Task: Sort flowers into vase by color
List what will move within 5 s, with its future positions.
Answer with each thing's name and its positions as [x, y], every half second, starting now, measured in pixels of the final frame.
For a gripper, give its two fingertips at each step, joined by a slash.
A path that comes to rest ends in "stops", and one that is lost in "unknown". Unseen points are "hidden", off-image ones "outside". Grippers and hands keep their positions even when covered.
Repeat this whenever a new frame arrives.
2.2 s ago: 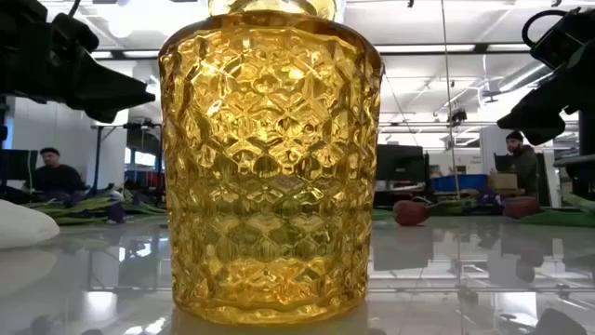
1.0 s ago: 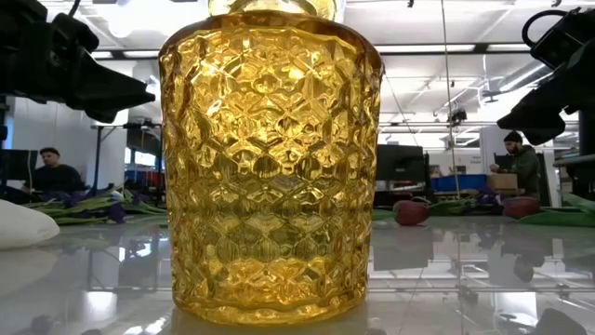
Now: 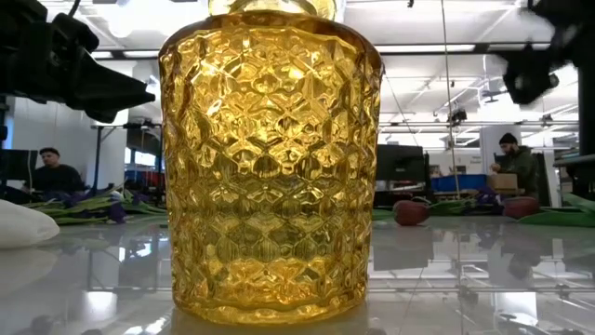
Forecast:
red tulip: [553, 210] [553, 210] [553, 210] [552, 210] [551, 210] [504, 181] [430, 124] hidden hidden hidden hidden
robot's right gripper: [511, 37]/[483, 68] [480, 82]/[465, 109] [489, 147]/[516, 150] [542, 199]/[581, 200] [547, 225]/[578, 223] [534, 228]/[537, 228] [368, 97]/[368, 98] outside outside outside outside

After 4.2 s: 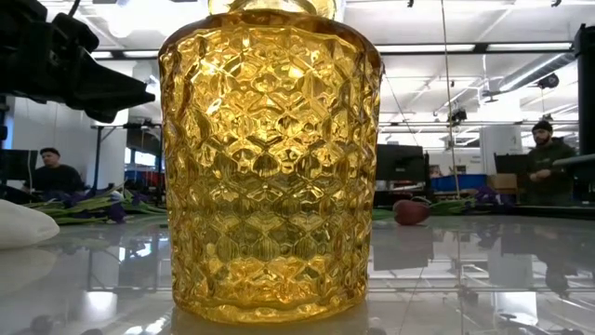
red tulip: hidden hidden hidden [272, 149] [289, 148] [299, 147] stops
purple iris: [88, 207] [88, 207] [88, 207] [88, 207] [88, 207] [88, 207] [88, 207] [88, 207] [88, 207] [95, 191] [112, 152]
robot's left gripper: [152, 98]/[145, 90] [152, 98]/[145, 90] [152, 98]/[145, 90] [152, 98]/[145, 90] [152, 98]/[145, 90] [152, 98]/[145, 90] [161, 87]/[159, 67] [126, 132]/[131, 126] [44, 185]/[67, 187] [12, 214]/[30, 228] [61, 214]/[61, 215]

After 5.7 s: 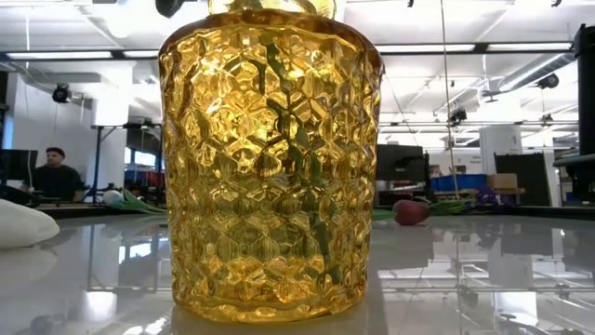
amber glass vase: [270, 162] [270, 162] [270, 162] [270, 162] [270, 162] [270, 162] [270, 162] [270, 162] [270, 162] [297, 162] [297, 162]
red tulip: [299, 147] [299, 147] [299, 147] [299, 147] [299, 147] [299, 147] [299, 147] [299, 147] [299, 147] [332, 145] [332, 145]
purple iris: hidden hidden hidden hidden hidden hidden hidden hidden [277, 14] [307, 88] [311, 130]

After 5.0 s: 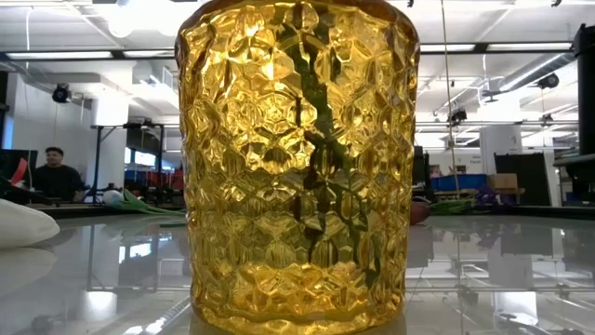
purple iris: [311, 130] [310, 139] [308, 147] stops
robot's left gripper: outside outside [143, 45]/[138, 29] [233, 174]/[231, 172] [268, 234]/[269, 237] [276, 237]/[276, 237] [296, 134]/[296, 134] outside outside outside outside

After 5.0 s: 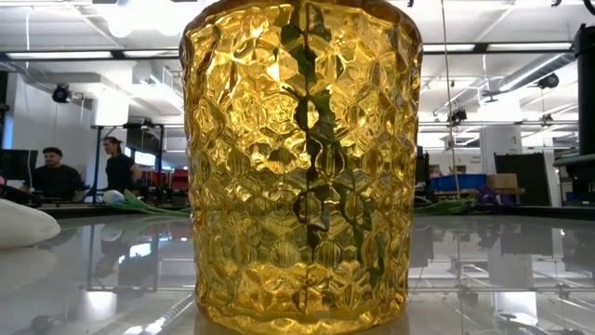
red tulip: hidden hidden hidden hidden hidden [292, 37] [289, 90] [279, 140] [261, 154] stops
robot's left gripper: outside outside outside outside outside outside outside [115, 13]/[115, 8] [110, 24]/[110, 20] [133, 9]/[133, 5] [127, 45]/[128, 42]
robot's right gripper: outside outside outside outside outside outside outside outside outside [384, 24]/[407, 32] [413, 147]/[439, 143]

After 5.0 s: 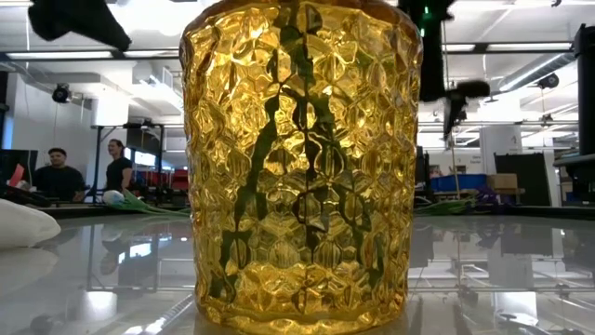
amber glass vase: [301, 162] [301, 162] [301, 162] [301, 162] [301, 162] [301, 162] [301, 162] [301, 162] [302, 162] [309, 162] [385, 163]
red tulip: [334, 147] [334, 147] [334, 147] [334, 147] [334, 147] [334, 147] [334, 147] [334, 147] [334, 147] [341, 147] [418, 145]
purple iris: [311, 151] [311, 151] [311, 151] [311, 151] [311, 151] [311, 151] [311, 151] [311, 151] [311, 151] [316, 151] [379, 149]
red tulip: [258, 156] [258, 156] [258, 156] [258, 156] [258, 156] [258, 156] [258, 156] [258, 156] [258, 156] [265, 156] [342, 154]
purple iris: [462, 203] [462, 203] [458, 203] [433, 194] hidden hidden hidden hidden [295, 43] [306, 68] [374, 107]
robot's left gripper: [127, 48]/[128, 45] [142, 95]/[145, 92] [197, 92]/[200, 88] outside outside outside outside outside outside outside outside
robot's right gripper: [413, 151]/[441, 147] [424, 198]/[451, 200] [427, 218]/[444, 219] [426, 195]/[427, 195] [392, 51]/[393, 51] outside outside outside outside outside outside

